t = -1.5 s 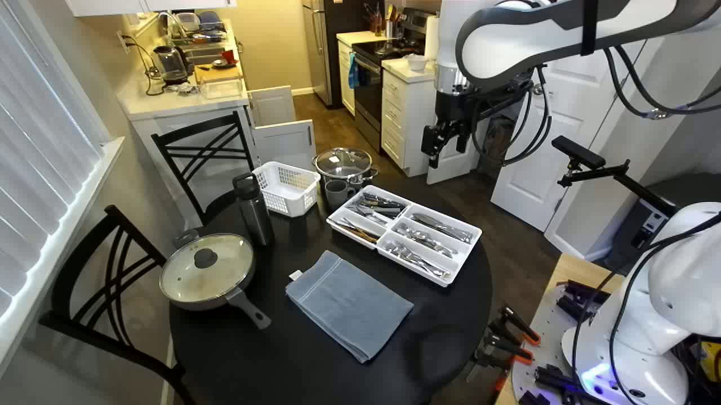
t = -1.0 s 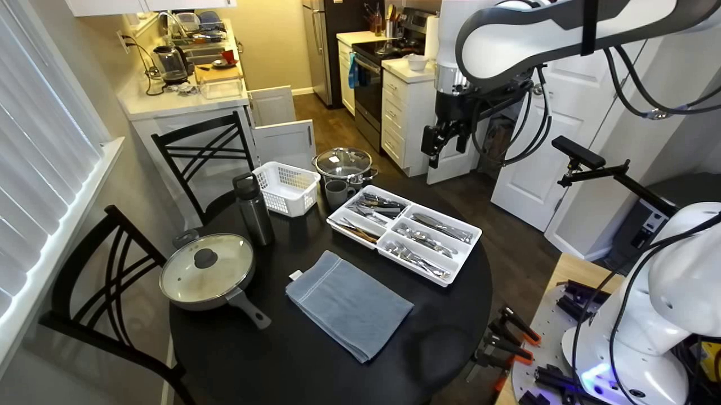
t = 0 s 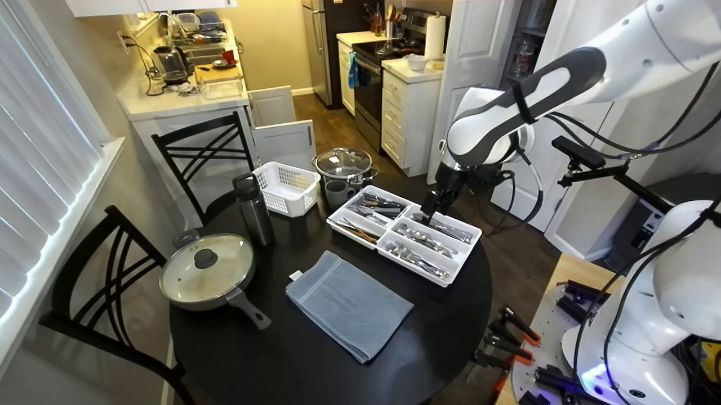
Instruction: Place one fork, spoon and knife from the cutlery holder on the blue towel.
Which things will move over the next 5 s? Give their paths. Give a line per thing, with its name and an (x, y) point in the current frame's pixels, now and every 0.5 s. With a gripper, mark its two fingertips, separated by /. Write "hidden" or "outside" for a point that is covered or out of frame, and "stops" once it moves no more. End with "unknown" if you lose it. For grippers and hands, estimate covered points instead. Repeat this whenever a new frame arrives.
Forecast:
gripper: (442, 214)/(425, 223) (437, 233)/(422, 246) (444, 235)/(428, 248) (437, 238)/(421, 252) (423, 254)/(411, 267) (415, 259)/(408, 267) (413, 258)/(401, 270) (421, 242)/(408, 255) (424, 251)/(415, 260) (425, 257)/(417, 266) (421, 257)/(419, 259)

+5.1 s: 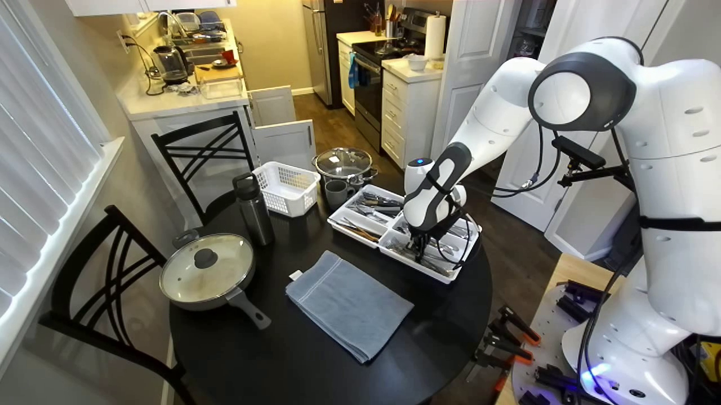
silver fork: (416, 259) (416, 258) (416, 258) (416, 258) (416, 258) (415, 258) (414, 257) (410, 252) (400, 251) (379, 263) (352, 282)
gripper: (420, 257)/(419, 259) (416, 254)/(415, 255) (409, 246)/(408, 247) (418, 253)/(417, 255) (417, 257)/(416, 259) (414, 257)/(414, 258) (413, 255)/(412, 256) (403, 246)/(403, 246) (395, 246)/(394, 247) (380, 261)/(379, 261) (342, 280)/(342, 280)

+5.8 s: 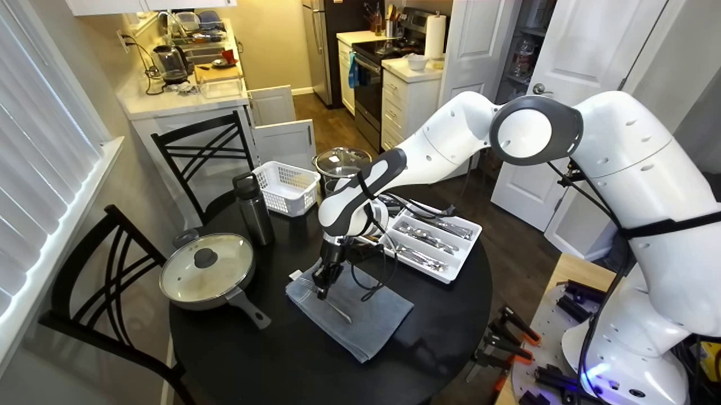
gripper: (322, 298)/(322, 298) (320, 301)/(319, 301) (322, 299)/(321, 300) (329, 292)/(318, 299) (349, 265)/(331, 279) (383, 234)/(369, 252) (420, 224)/(406, 241) (441, 224)/(425, 239) (441, 235)/(428, 246) (437, 232)/(423, 240) (437, 231)/(423, 239)

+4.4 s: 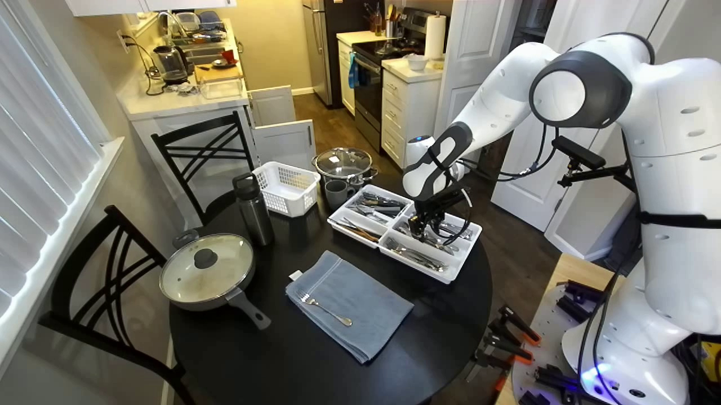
gripper: (437, 233)/(423, 241) (437, 232)/(423, 240) (436, 229)/(422, 236) (436, 233)/(422, 240) (432, 232)/(420, 238) (428, 233)/(414, 238) (425, 234)/(412, 239) (420, 233)/(416, 235) (417, 236)/(417, 236) (413, 231)/(413, 231) (417, 230)/(412, 232)

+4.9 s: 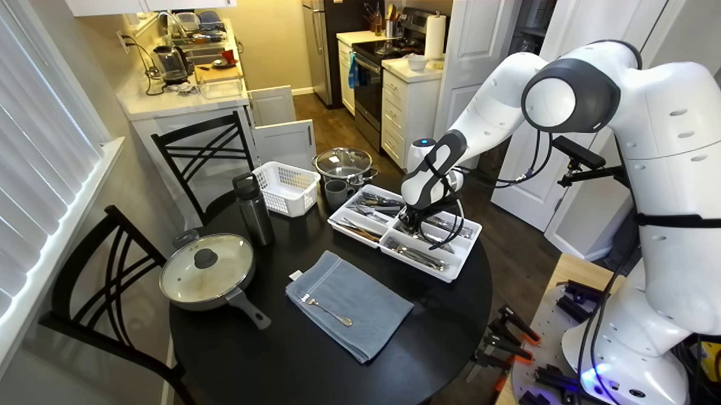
silver spoon: (425, 239) (425, 239) (425, 239) (425, 239) (425, 238) (423, 237) (413, 236) (402, 236) (375, 262) (356, 277) (345, 284)
gripper: (416, 231)/(412, 232) (417, 231)/(415, 232) (420, 234)/(414, 236) (421, 238)/(416, 240) (418, 238)/(417, 239) (419, 236)/(418, 237) (419, 221)/(418, 222) (397, 235)/(395, 236) (371, 261)/(370, 262) (352, 276)/(351, 277) (342, 282)/(341, 282)

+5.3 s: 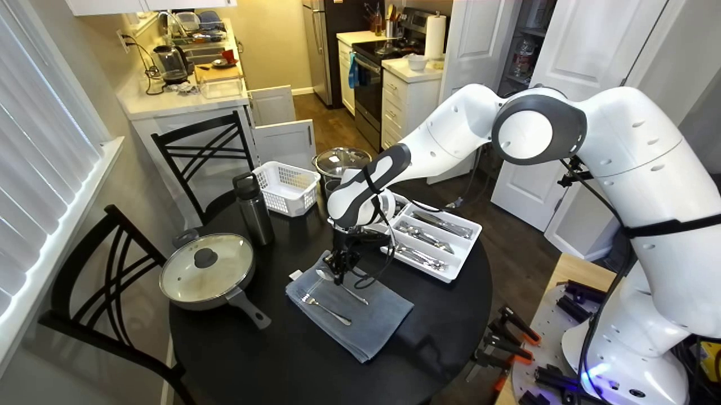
gripper: (340, 283)/(338, 284) (345, 280)/(333, 282) (358, 252)/(337, 255) (388, 229)/(368, 235) (424, 214)/(407, 225) (443, 212)/(426, 223) (446, 214)/(428, 225) (446, 214)/(428, 224) (447, 212)/(428, 221) (453, 212)/(434, 220) (451, 223)/(437, 228)

